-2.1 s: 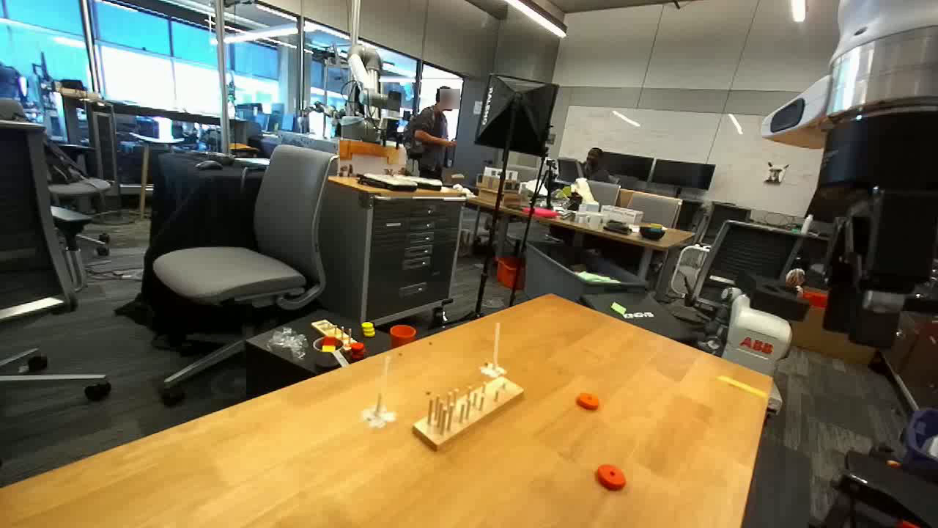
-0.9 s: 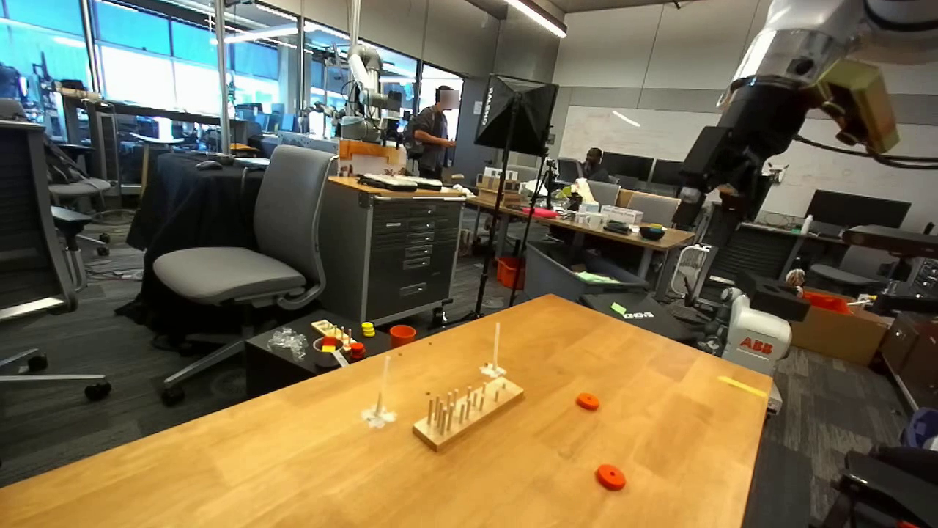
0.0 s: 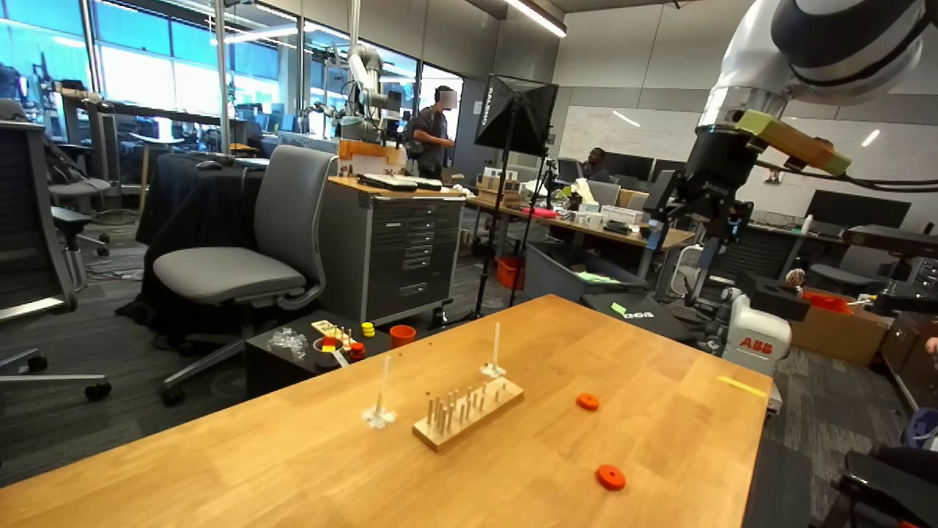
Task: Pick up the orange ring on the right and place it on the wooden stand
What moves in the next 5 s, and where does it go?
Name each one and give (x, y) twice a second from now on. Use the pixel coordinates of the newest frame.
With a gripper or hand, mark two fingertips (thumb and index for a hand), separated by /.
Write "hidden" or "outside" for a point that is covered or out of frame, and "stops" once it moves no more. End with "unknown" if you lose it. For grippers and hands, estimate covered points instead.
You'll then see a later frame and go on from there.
operator's hand: outside outside outside outside (926, 348)/(907, 362) (932, 327)/(921, 333) (923, 327)/(904, 342) (915, 321)/(894, 331) (912, 317)/(893, 327) (912, 313)/(894, 326) outside
gripper: (702, 267)/(655, 251) (667, 285)/(617, 271) (685, 315)/(635, 316) (689, 315)/(643, 323) (699, 314)/(658, 330) (705, 315)/(672, 340) (697, 316)/(675, 345) (673, 316)/(672, 349) (672, 323)/(679, 358) (646, 358)/(658, 387) (634, 345)/(641, 369)

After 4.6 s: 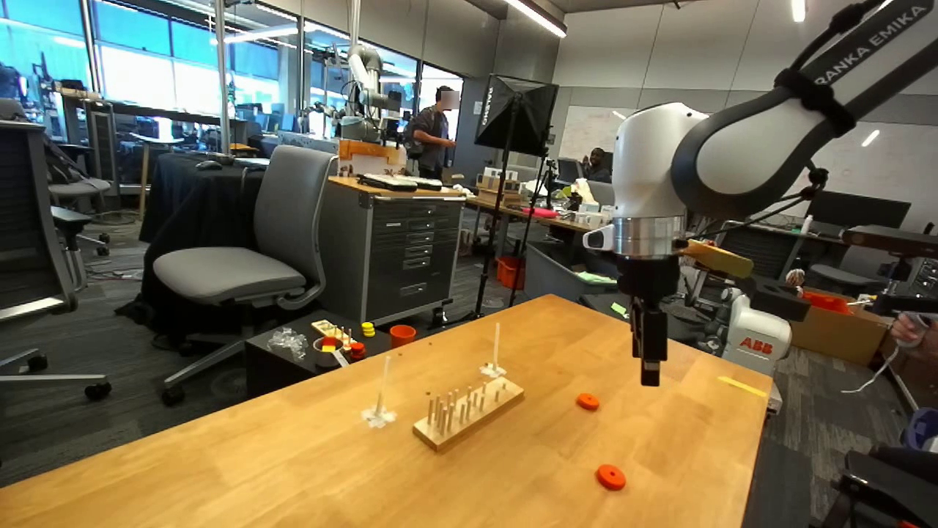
operator's hand: (912, 312)/(894, 326) outside outside outside outside (935, 331)/(925, 346) outside outside outside outside outside
gripper: (640, 357)/(650, 384) (634, 346)/(640, 371) (615, 339)/(614, 361) (616, 339)/(608, 357) (614, 353)/(602, 371) (611, 358)/(598, 376) (599, 362)/(580, 379) (600, 382)/(580, 400) (601, 389)/(581, 406) (602, 390)/(581, 407) (598, 398)/(585, 409)

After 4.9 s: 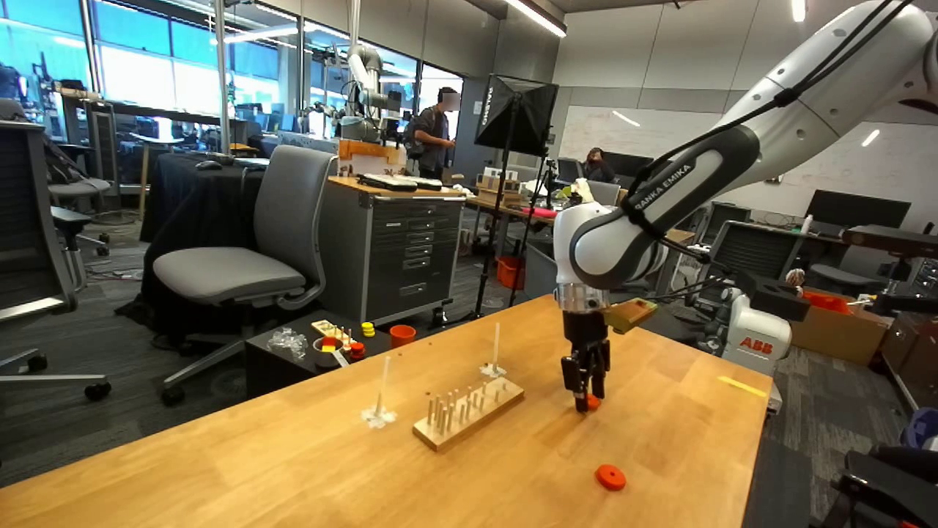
orange ring: (588, 400) (576, 389) (565, 378) (551, 369) (532, 364) (520, 369) (511, 376) (505, 383) (499, 388) stops
operator's hand: outside outside outside (871, 348)/(848, 349) (858, 363)/(836, 364) (860, 376)/(839, 377) (862, 383)/(840, 383) (863, 387)/(841, 387) (864, 390)/(842, 390) (865, 393)/(843, 393) (867, 397)/(845, 397)
gripper: (598, 398)/(583, 410) (597, 397)/(587, 405) (582, 383)/(573, 390) (559, 368)/(548, 374) (539, 363)/(527, 369) (529, 369)/(516, 375) (521, 377)/(507, 383) (515, 382)/(501, 389) (510, 388)/(496, 395) stops

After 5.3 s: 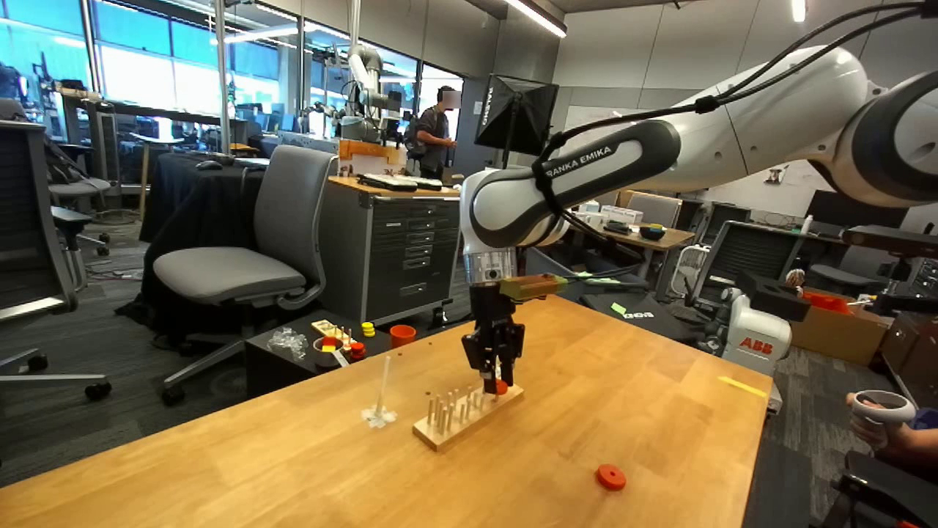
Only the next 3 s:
operator's hand: (869, 397)/(849, 397) (875, 397)/(854, 397) (879, 383)/(859, 384) (881, 350)/(862, 355) (884, 317)/(865, 326) (891, 316)/(873, 326) (898, 315)/(881, 326)
gripper: (508, 386)/(493, 393) (510, 387)/(496, 394) (511, 391)/(497, 398) (515, 399)/(498, 408) (522, 361)/(493, 373) (535, 304)/(510, 310) (553, 288)/(531, 294)

